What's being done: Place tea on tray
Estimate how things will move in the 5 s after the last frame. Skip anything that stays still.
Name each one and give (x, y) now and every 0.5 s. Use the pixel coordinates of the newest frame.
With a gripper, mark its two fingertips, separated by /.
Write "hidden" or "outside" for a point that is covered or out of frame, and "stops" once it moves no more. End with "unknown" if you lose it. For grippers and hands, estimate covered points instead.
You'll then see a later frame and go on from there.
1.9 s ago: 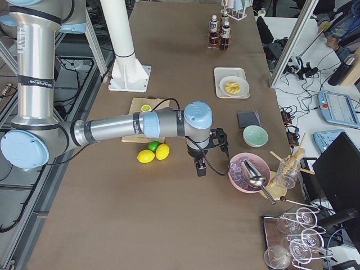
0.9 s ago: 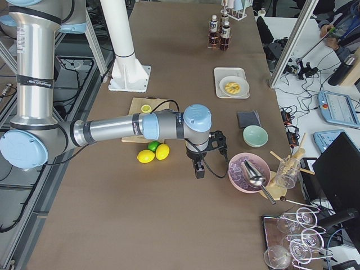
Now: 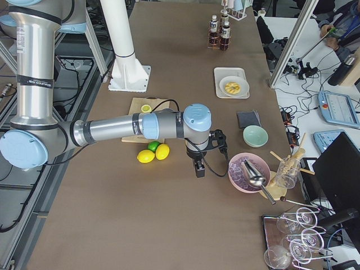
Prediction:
tea bottle with white cap: (213, 30) (213, 30) (213, 30) (213, 30) (213, 30) (213, 30) (213, 30) (214, 28) (215, 19) (216, 10) (212, 10)
robot's left gripper: outside outside outside/(210, 3) (217, 10)/(216, 15) (216, 17)/(216, 22) (216, 19)/(215, 23) (215, 18)/(215, 22) (215, 19)/(215, 21) (216, 13)/(216, 14) outside/(217, 0) outside

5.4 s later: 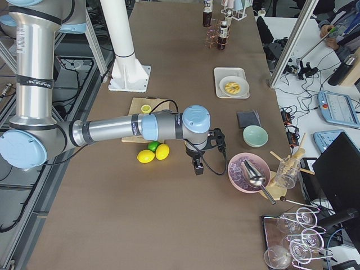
tea bottle with white cap: (208, 11) (203, 25) (195, 48) (189, 61) (185, 66) (184, 68) stops
robot's left gripper: outside (206, 12)/(206, 14) (199, 36)/(199, 38) (191, 50)/(191, 53) (187, 54)/(187, 57) (186, 55)/(186, 57) (187, 51)/(186, 57) (197, 36)/(197, 42) (210, 14)/(208, 20) (215, 0)/(212, 7) outside/(211, 3)
robot's right gripper: (193, 152)/(197, 171) (193, 152)/(198, 171) (193, 151)/(198, 170) (193, 152)/(197, 171) (192, 153)/(197, 172) (192, 152)/(197, 171) (194, 150)/(199, 169) (204, 126)/(209, 144) (200, 85)/(202, 101) (190, 58)/(189, 72) (180, 44)/(178, 55)

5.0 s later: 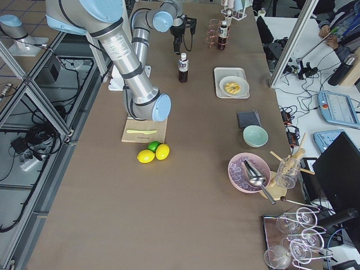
tea bottle with white cap: (183, 69) (183, 69) (183, 69) (183, 69) (183, 69) (185, 68) (193, 66) (202, 64) (213, 63) (224, 62) (232, 62)
robot's left gripper: outside/(211, 3) outside outside stops
robot's right gripper: (181, 44)/(179, 55) (179, 44)/(178, 53) (181, 47)/(180, 55) (183, 50)/(183, 58) (183, 53)/(183, 59) (184, 55)/(184, 59) (187, 54)/(187, 57) (206, 47)/(207, 50) (227, 46)/(227, 49) (233, 48)/(234, 51) (234, 49)/(234, 52)

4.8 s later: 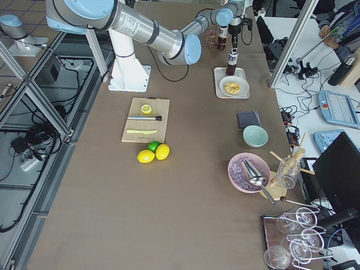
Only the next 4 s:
robot's right gripper: (234, 49)/(234, 52) (234, 49)/(234, 52) (234, 48)/(234, 52) (238, 38)/(239, 47) (243, 57)/(247, 68) (240, 92)/(248, 105) (226, 136)/(236, 152) (206, 163)/(214, 181) (201, 169)/(209, 188)

